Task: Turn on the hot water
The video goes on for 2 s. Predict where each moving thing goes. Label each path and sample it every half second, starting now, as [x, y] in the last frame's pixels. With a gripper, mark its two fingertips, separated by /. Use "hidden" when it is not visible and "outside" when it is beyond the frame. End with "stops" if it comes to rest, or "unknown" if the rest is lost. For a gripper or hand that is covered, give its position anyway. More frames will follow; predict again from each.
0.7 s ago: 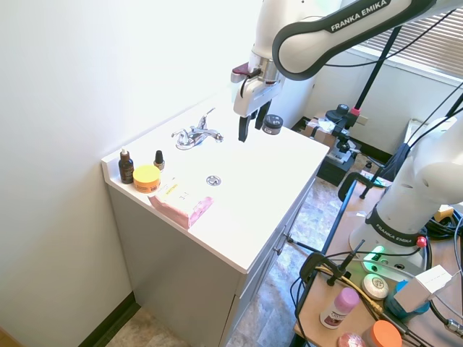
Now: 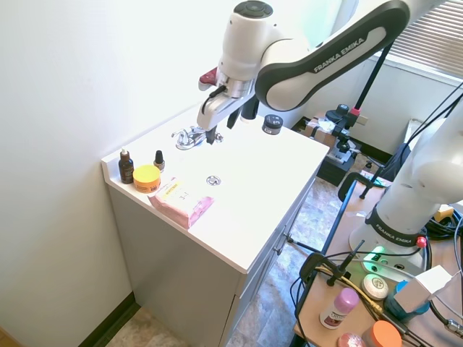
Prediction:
robot gripper: [211, 143]/[229, 128] [182, 132]/[203, 118] [170, 133]/[192, 119] [179, 136]/[201, 124] [194, 140]/[216, 129]

